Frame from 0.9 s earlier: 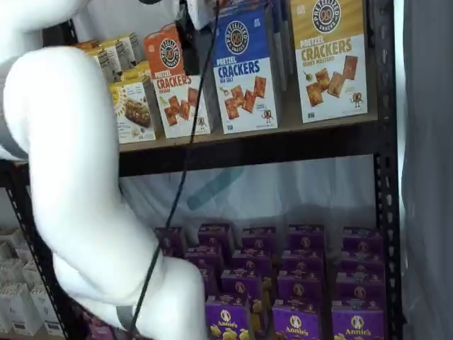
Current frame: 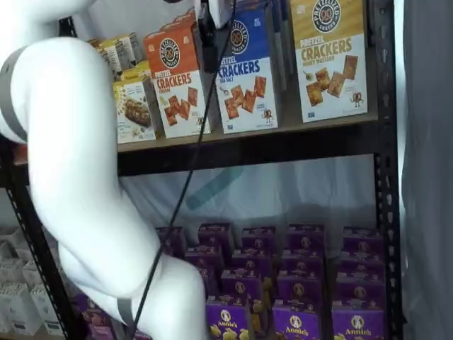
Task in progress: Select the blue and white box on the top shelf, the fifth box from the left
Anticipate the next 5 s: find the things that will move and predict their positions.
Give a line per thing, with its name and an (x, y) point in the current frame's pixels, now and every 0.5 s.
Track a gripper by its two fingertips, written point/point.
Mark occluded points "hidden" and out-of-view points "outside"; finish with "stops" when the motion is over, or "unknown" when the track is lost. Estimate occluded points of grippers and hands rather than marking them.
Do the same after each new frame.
robot gripper: (210, 72)/(214, 69) (195, 52)/(201, 51) (195, 30)/(201, 31) (210, 25)/(215, 28) (221, 30)/(225, 33) (226, 39)/(230, 41) (228, 44)/(232, 44) (230, 47)/(233, 46) stops

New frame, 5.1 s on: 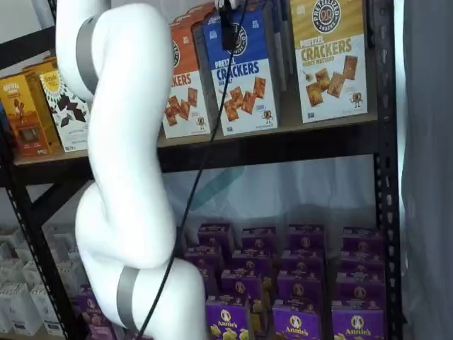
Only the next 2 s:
blue and white cracker box: (242, 72) (237, 71) (230, 72) (230, 87) (230, 103)
robot gripper: (229, 50)/(231, 48) (224, 47)/(227, 46) (217, 47)/(220, 45) (215, 62)/(219, 59) (214, 77)/(218, 72)

